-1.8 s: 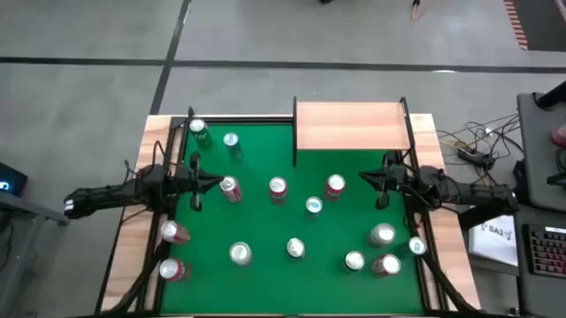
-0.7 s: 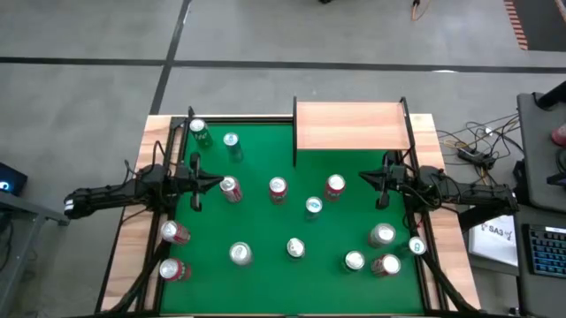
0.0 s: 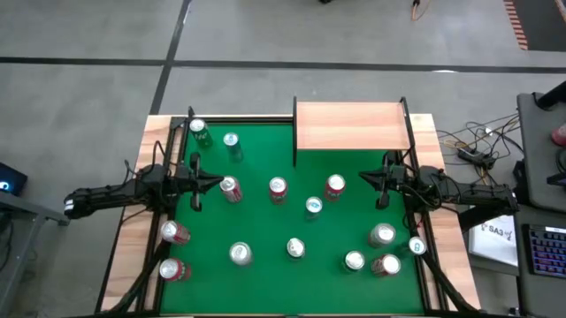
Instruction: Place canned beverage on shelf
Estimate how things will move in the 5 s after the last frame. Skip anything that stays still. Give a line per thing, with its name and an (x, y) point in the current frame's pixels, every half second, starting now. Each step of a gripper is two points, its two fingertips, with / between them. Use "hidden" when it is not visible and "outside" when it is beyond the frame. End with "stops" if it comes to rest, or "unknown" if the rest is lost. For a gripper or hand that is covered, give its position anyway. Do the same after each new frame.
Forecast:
robot's left gripper: (224, 179)/(224, 179) (222, 175)/(222, 175) (212, 165)/(212, 165) (219, 167)/(219, 167) (224, 169)/(224, 169) (223, 168)/(223, 168) (220, 165)/(220, 165) (239, 168)/(239, 168) (235, 164)/(235, 164) stops
robot's right gripper: (355, 176)/(355, 176) (355, 176)/(355, 176) (356, 174)/(356, 174) (362, 163)/(362, 163) (339, 159)/(339, 159) (318, 161)/(318, 161) (298, 159)/(298, 159) (287, 159)/(287, 159) (296, 164)/(296, 164) (281, 177)/(283, 170) (279, 191)/(282, 171)

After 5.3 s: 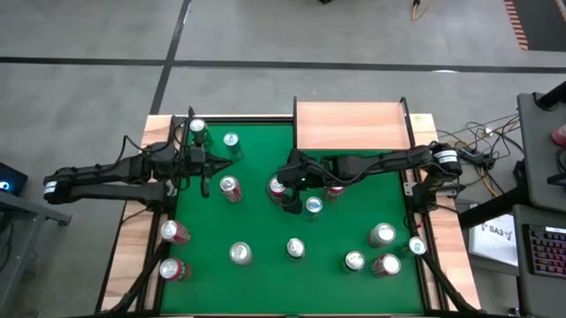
red soda can: (278, 191) (278, 191) (278, 191) (278, 191) (278, 191) (278, 191) (272, 184) (284, 153) (314, 117) (329, 115) (330, 124)
robot's right gripper: (273, 194)/(276, 172) (274, 194)/(277, 173) (274, 192)/(278, 172) (276, 193)/(280, 174) (273, 197)/(277, 178) (273, 195)/(277, 180) (265, 187)/(272, 172) (282, 153)/(292, 138) (314, 120)/(326, 107) (324, 117)/(337, 106) (321, 124)/(334, 114)

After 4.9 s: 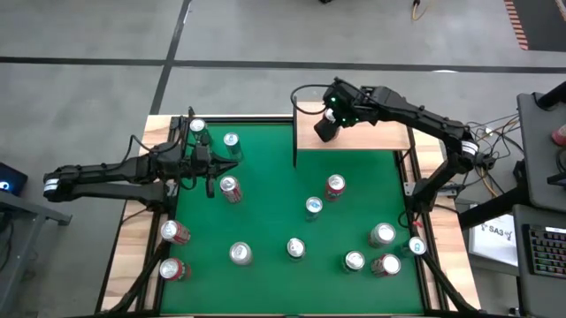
red soda can: (330, 124) (329, 124) (329, 124) (329, 124) (329, 124) hidden hidden hidden hidden hidden (329, 111)
robot's right gripper: (323, 124)/(335, 114) (321, 123)/(334, 113) (321, 125)/(335, 113) (320, 124)/(335, 112) (315, 103)/(331, 90) (320, 145)/(327, 134) (335, 144)/(335, 144) (332, 130)/(332, 130) (330, 125)/(330, 125) (329, 119)/(329, 119) (332, 118)/(332, 118)

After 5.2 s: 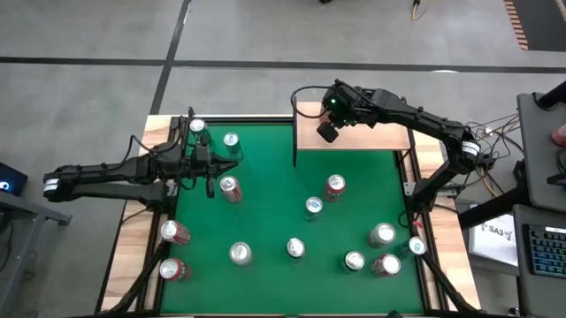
robot's left gripper: (239, 163)/(239, 163) (239, 163)/(239, 163) (239, 163)/(239, 163) (239, 163)/(239, 163) (239, 163)/(239, 163) (239, 163)/(239, 163) (239, 163)/(239, 163) (239, 163)/(239, 163) (239, 163)/(239, 163) (241, 168)/(241, 168) (251, 201)/(251, 201)
robot's right gripper: (332, 114)/(332, 114) (337, 118)/(337, 118) (333, 112)/(333, 112) (332, 109)/(332, 109) (331, 111)/(331, 111) (332, 108)/(332, 108) (332, 108)/(332, 108) (331, 113)/(331, 113) (320, 143)/(320, 143) (309, 194)/(309, 194) (313, 198)/(313, 198)

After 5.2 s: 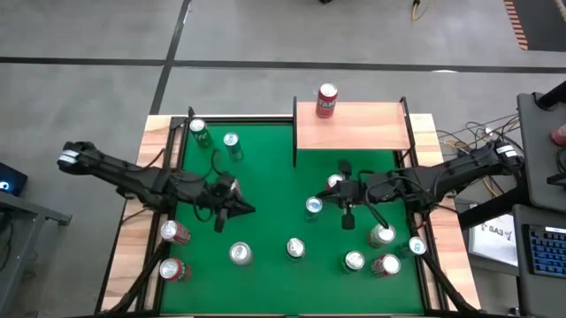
robot's left gripper: (255, 214)/(255, 214) (221, 231)/(221, 231) (235, 249)/(235, 249) (240, 256)/(240, 256) (240, 256)/(240, 256) (240, 250)/(242, 259) (241, 241)/(246, 259) (242, 238)/(247, 258) (241, 239)/(246, 261) (244, 242)/(250, 266) (239, 241)/(244, 264)
robot's right gripper: (316, 196)/(316, 196) (317, 197)/(317, 197) (326, 191)/(326, 191) (326, 192)/(326, 192) stops

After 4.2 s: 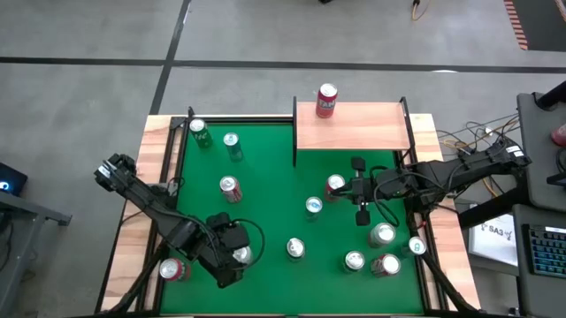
silver and red can: (241, 254) (241, 254) (241, 254) (241, 254) (241, 255) (249, 264) (271, 244) (287, 223) (291, 217) (292, 215) (301, 194)
robot's left gripper: (240, 237)/(246, 263) (244, 243)/(249, 268) (238, 240)/(244, 263) (238, 239)/(244, 262) (240, 243)/(245, 265) (243, 251)/(245, 270) (272, 232)/(266, 252) (284, 211)/(278, 230) (288, 207)/(284, 227) (290, 206)/(285, 225) (286, 198)/(279, 224)
robot's right gripper: (330, 194)/(330, 194) (330, 193)/(330, 193) (330, 193)/(330, 193) (330, 193)/(330, 193) (330, 193)/(330, 193) (329, 193)/(329, 193) (325, 199)/(325, 199) (313, 219)/(311, 203) (300, 233)/(293, 208) (286, 229)/(281, 207) (289, 219)/(285, 200)

